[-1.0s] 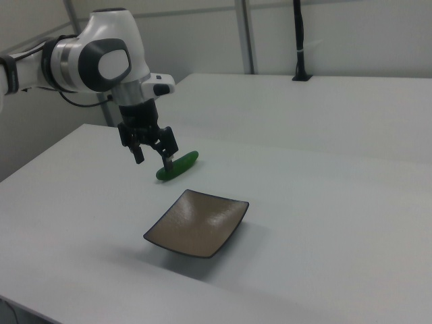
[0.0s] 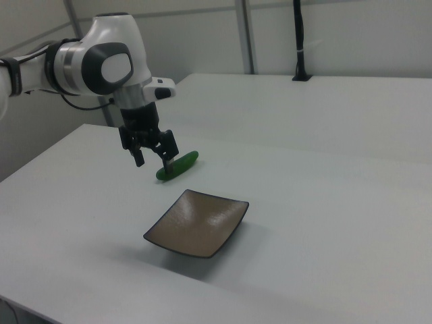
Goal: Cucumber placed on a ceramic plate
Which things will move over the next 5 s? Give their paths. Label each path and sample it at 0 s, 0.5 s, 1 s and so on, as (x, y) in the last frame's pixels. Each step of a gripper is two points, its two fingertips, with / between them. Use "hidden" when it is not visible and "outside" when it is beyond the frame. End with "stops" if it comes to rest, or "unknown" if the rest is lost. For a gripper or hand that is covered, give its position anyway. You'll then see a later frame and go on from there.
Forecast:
green cucumber: (178, 166) (178, 166) (178, 166) (178, 166) (178, 166) (179, 166) (178, 161) (174, 149) (167, 158) (180, 189) (194, 219)
gripper: (169, 172)/(143, 166) (172, 168)/(154, 157) (167, 153)/(155, 140) (180, 159)/(169, 146) (180, 174)/(170, 162) (179, 178)/(170, 168) (179, 173)/(175, 168) (176, 159)/(170, 155) (170, 166)/(160, 165) (178, 193)/(167, 194) (182, 202)/(166, 202)

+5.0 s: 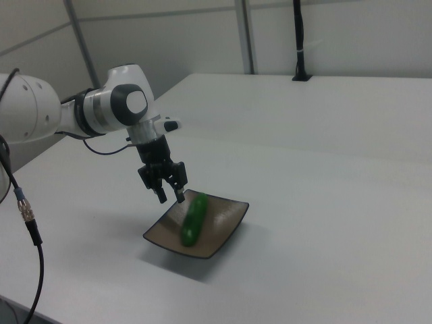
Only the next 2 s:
green cucumber: (194, 219) (198, 221) (201, 223) stops
gripper: (181, 202)/(166, 202) (185, 186)/(161, 186) (186, 156)/(158, 150) (177, 154)/(148, 147) (173, 159)/(143, 156)

